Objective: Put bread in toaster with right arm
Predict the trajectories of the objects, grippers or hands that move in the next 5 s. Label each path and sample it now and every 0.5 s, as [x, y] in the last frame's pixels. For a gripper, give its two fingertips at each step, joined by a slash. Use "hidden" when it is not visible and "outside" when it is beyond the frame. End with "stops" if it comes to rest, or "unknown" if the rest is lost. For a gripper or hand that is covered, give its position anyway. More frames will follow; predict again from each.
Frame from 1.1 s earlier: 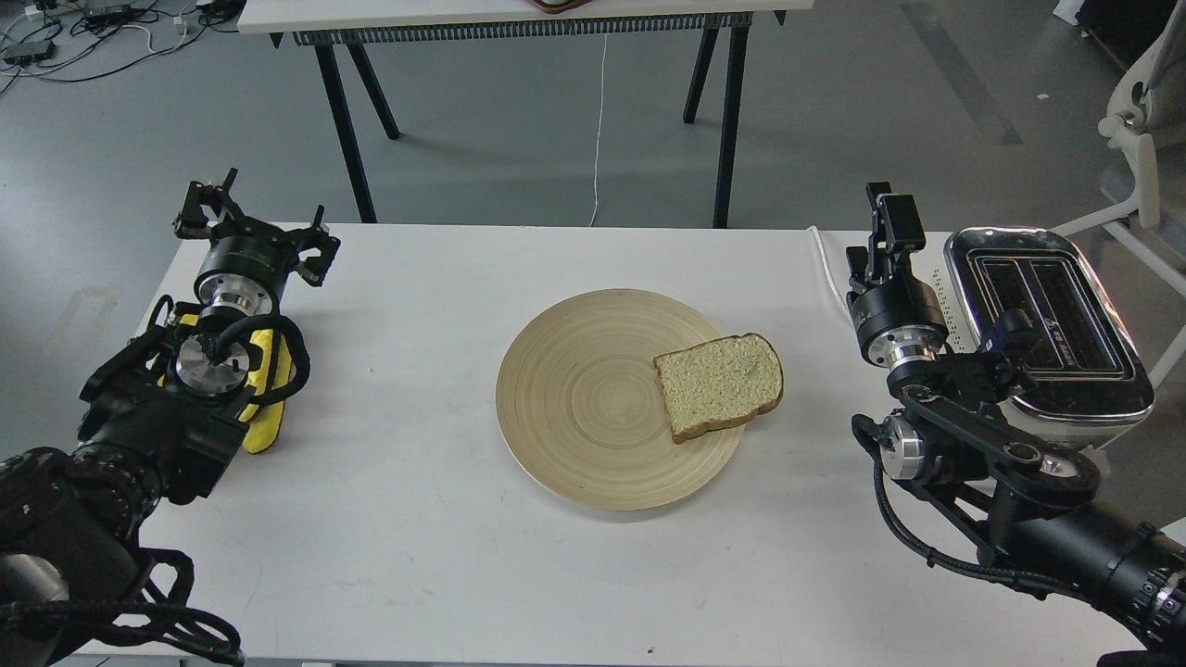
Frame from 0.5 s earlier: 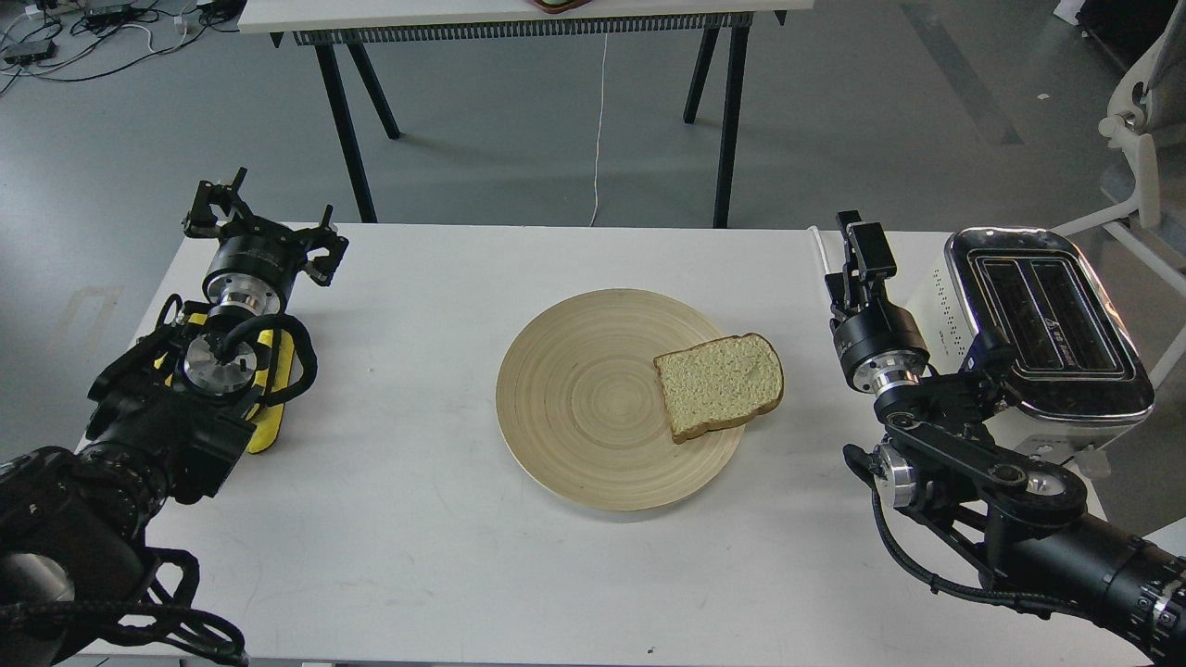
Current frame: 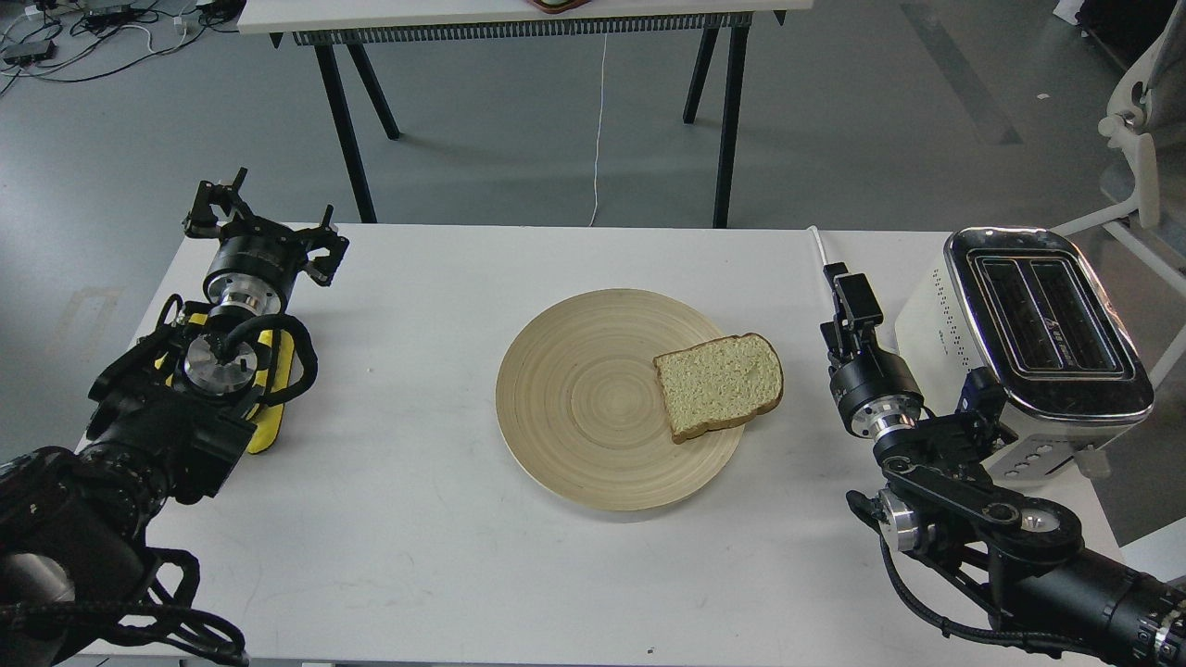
slice of bread: [719, 385] [719, 385] [719, 385] [713, 379] [854, 227] [1029, 179] [1103, 244] [1103, 272] [1072, 289] [1059, 294] [1058, 296]
robot's right gripper: [834, 273]/[830, 325] [800, 324]/[804, 374] [763, 345]/[767, 376] [757, 361]/[757, 362] [886, 225]/[886, 225] outside outside [1183, 242]/[1183, 243] [1128, 266]/[1129, 268] [1072, 255]/[1090, 303] [1079, 174]/[1082, 227]

